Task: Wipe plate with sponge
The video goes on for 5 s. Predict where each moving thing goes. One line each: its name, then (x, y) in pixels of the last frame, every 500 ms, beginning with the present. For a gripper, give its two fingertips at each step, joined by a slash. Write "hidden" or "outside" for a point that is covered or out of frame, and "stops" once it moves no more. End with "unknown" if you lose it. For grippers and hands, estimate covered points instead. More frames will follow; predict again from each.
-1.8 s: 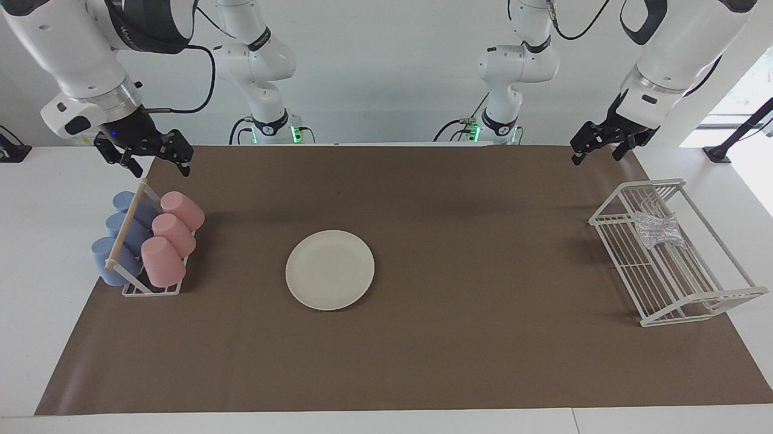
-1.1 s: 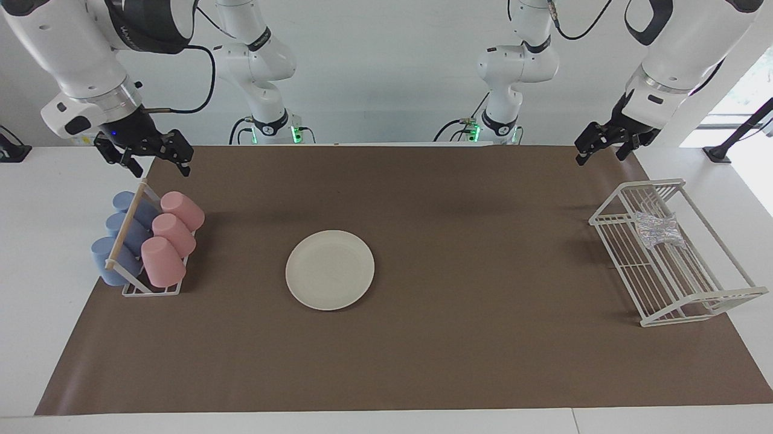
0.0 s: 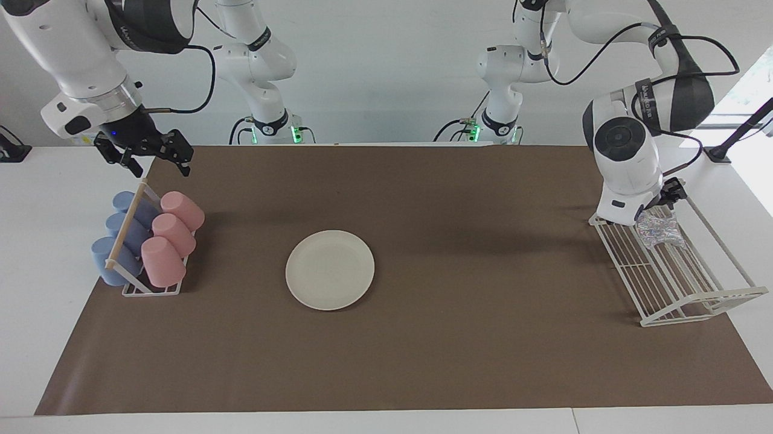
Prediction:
silver mesh sponge: (658, 230) (658, 230) (658, 230) (661, 230) (664, 231) (634, 217) (550, 183) (495, 174) (454, 165) (426, 158) (421, 156)
robot's left gripper: (630, 223)/(673, 207) (630, 244)/(669, 228) (628, 238)/(664, 221) (640, 233)/(656, 227) (651, 231)/(652, 230) (631, 195)/(632, 194) (559, 166)/(560, 165) (507, 166)/(508, 166) (467, 152)/(467, 153) (445, 149)/(445, 150) (439, 146)/(439, 147)
robot's right gripper: (141, 175)/(185, 174) (141, 175)/(185, 174) (141, 175)/(185, 174) (147, 171)/(188, 175) (186, 159)/(220, 173) (269, 141)/(284, 166) (323, 124)/(329, 152) (386, 121)/(380, 147) (391, 129)/(389, 152) (412, 133)/(411, 155) (419, 140)/(420, 157)

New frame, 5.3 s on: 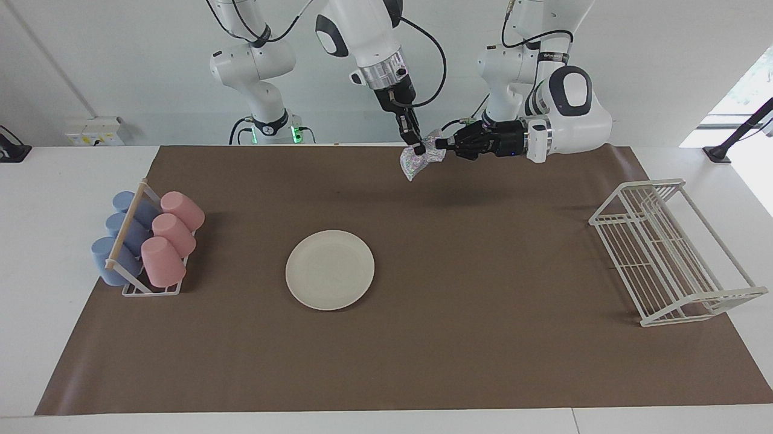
silver mesh sponge: (423, 156) (421, 157) (401, 177) (362, 220) (344, 242) (330, 254) (328, 262) (347, 260) (335, 265) (338, 264) (359, 254)
robot's left gripper: (438, 145)/(438, 146) (438, 144)/(438, 146) (443, 137)/(445, 155) (468, 144)/(478, 161) (505, 150)/(527, 162) (531, 158)/(559, 165) (533, 159)/(561, 166) (536, 161)/(564, 167) (530, 161)/(556, 167) (521, 160)/(543, 167) (512, 160)/(528, 167)
robot's right gripper: (421, 150)/(421, 155) (421, 153)/(421, 154) (396, 178)/(396, 179) (347, 234)/(348, 236) (340, 246)/(340, 248) (315, 262)/(316, 263) (324, 264)/(325, 265) (345, 261)/(345, 262) (311, 274)/(311, 275) (348, 260)/(348, 261) (353, 258)/(353, 260)

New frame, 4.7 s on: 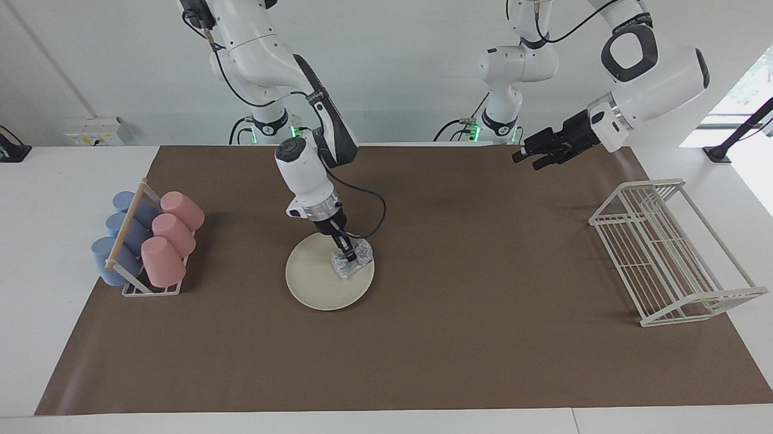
silver mesh sponge: (353, 258) (364, 250) (391, 217) (415, 189) (424, 180) (424, 180) (424, 180) (425, 181) (434, 183) (471, 182) (546, 187)
robot's left gripper: (515, 159)/(534, 166) (510, 160)/(524, 168) (494, 163)/(500, 171) (449, 170)/(454, 177) (440, 179)/(447, 186) (438, 170)/(444, 179) (438, 175)/(438, 176) (438, 176)/(438, 176) (452, 180)/(453, 180) (503, 178)/(504, 178) (563, 182)/(565, 181)
robot's right gripper: (351, 259)/(352, 260) (361, 250)/(362, 252) (380, 216)/(380, 217) (420, 183)/(420, 185) (422, 177)/(423, 178) (423, 178)/(423, 179) (422, 178)/(423, 180) (416, 177)/(422, 187) (343, 194)/(370, 213) (229, 206)/(267, 217) (194, 180)/(234, 181)

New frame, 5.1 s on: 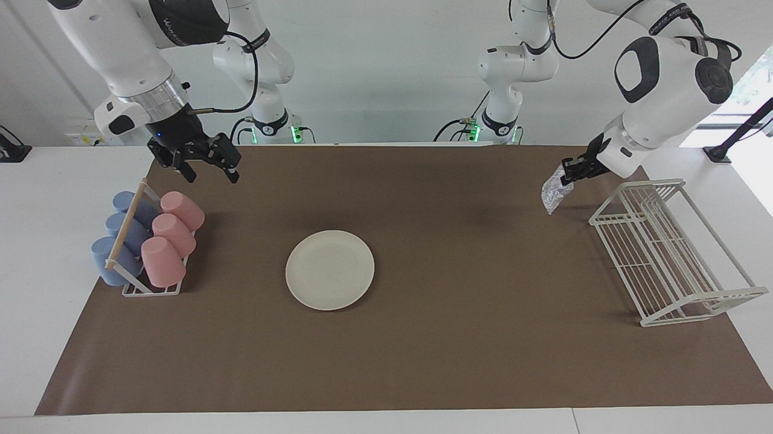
silver mesh sponge: (557, 188) (640, 194) (686, 211) (673, 228) (667, 233) (659, 235) stops
robot's left gripper: (571, 181)/(573, 181) (639, 180)/(641, 180) (678, 198)/(680, 197) (660, 227)/(661, 226) (656, 229)/(657, 228) (644, 242)/(667, 221) (637, 245)/(667, 219) (640, 210)/(680, 188) (607, 155)/(644, 142) (581, 155)/(617, 149) (577, 161)/(613, 156)
robot's right gripper: (191, 178)/(231, 179) (167, 164)/(211, 161) (145, 166)/(191, 165) stops

